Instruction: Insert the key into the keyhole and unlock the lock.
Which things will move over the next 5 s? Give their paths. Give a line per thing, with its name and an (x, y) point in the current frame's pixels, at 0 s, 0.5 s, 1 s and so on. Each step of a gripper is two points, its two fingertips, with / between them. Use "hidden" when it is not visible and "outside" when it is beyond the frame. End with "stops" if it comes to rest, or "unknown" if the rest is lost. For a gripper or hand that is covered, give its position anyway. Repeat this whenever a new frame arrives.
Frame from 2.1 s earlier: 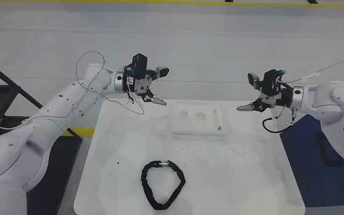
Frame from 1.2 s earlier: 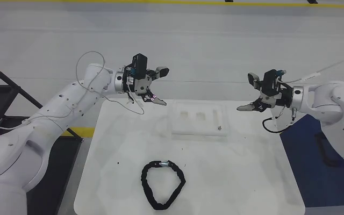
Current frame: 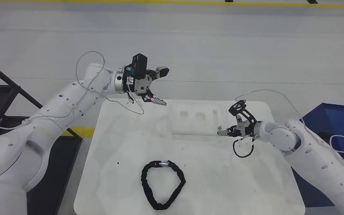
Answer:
small silver key: (219, 128) hidden hidden hidden hidden hidden hidden hidden hidden (217, 117) (218, 113)
right gripper: (217, 133)/(232, 112) (212, 131)/(227, 117) (207, 130)/(222, 122) (206, 130)/(222, 125) (208, 129)/(223, 126) (211, 129)/(224, 127) (216, 128)/(221, 127) (217, 127)/(219, 126) (217, 124)/(220, 124) (218, 117)/(220, 116) (219, 113)/(221, 112)

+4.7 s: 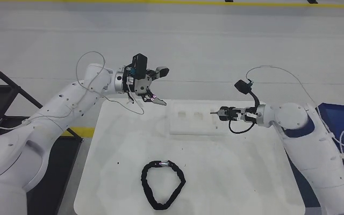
small silver key: (216, 113) (219, 112) (221, 112) stops
left gripper: (169, 70)/(166, 104) (169, 71)/(166, 105) (168, 72)/(166, 106) (168, 78)/(166, 112) (167, 106)/(163, 140) (168, 131)/(161, 162) (167, 144)/(159, 173) (168, 143)/(160, 173) (166, 147)/(159, 176) (165, 153)/(159, 178) (167, 158)/(164, 171)
right gripper: (217, 113)/(219, 112) (220, 113)/(222, 112) (223, 113)/(225, 112) stops

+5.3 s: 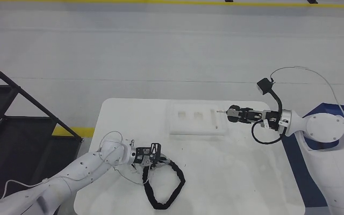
small silver key: (224, 112) (220, 121) (217, 130) (216, 139) (216, 139) (215, 145) (212, 145) (210, 143) stops
black chain lock: (163, 183) (168, 169) (177, 157) (192, 150) (190, 152) (192, 153) (194, 154) stops
left gripper: (169, 160)/(168, 163) (172, 148)/(171, 152) (179, 140)/(178, 144) (192, 139)/(191, 144) (192, 139)/(191, 144) (198, 142)/(196, 147) (200, 143)/(199, 147) (202, 142)/(201, 147) stops
right gripper: (226, 112)/(227, 111) (222, 121)/(224, 120) (219, 130)/(221, 128) (218, 139)/(220, 138) (218, 139)/(220, 138) (216, 146)/(218, 144) (213, 146)/(215, 143) (211, 144)/(213, 141) stops

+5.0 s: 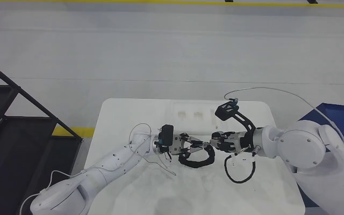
small silver key: (209, 143) (208, 142) (207, 142) (207, 141) (207, 141) (205, 137) (202, 139) (202, 141) stops
left gripper: (203, 143)/(202, 148) (203, 141)/(202, 147) (203, 140)/(202, 146) (203, 140)/(202, 145) (202, 139)/(202, 145) (198, 137)/(197, 143) (195, 137)/(194, 143) (195, 140)/(194, 146) stops
right gripper: (210, 143)/(211, 140) (209, 142)/(211, 140) (207, 142)/(209, 139) (202, 142)/(210, 130) (197, 141)/(212, 121) (203, 156)/(213, 119) (205, 158)/(213, 117) (208, 154)/(210, 120) (208, 153)/(200, 132) (207, 153)/(197, 135) (205, 152)/(196, 135)

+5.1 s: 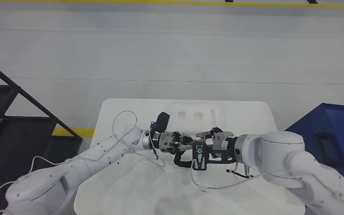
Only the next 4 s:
small silver key: (201, 142) hidden hidden hidden (186, 154) (186, 156) (186, 158) stops
black chain lock: (192, 153) (193, 154) (195, 156) (195, 157) (191, 160) stops
left gripper: (193, 140)/(192, 147) (193, 142)/(192, 148) (193, 143)/(192, 149) (191, 146)/(189, 151) (180, 146)/(179, 152) (175, 122)/(174, 138) (171, 99)/(170, 123) (167, 79)/(167, 111) (167, 76)/(167, 109)
right gripper: (204, 152)/(196, 135) (200, 153)/(195, 140) (195, 153)/(195, 144) (193, 155)/(196, 148) (199, 154)/(201, 147) (205, 142)/(210, 126) (212, 130)/(219, 105) (217, 121)/(227, 89) (217, 121)/(226, 89)

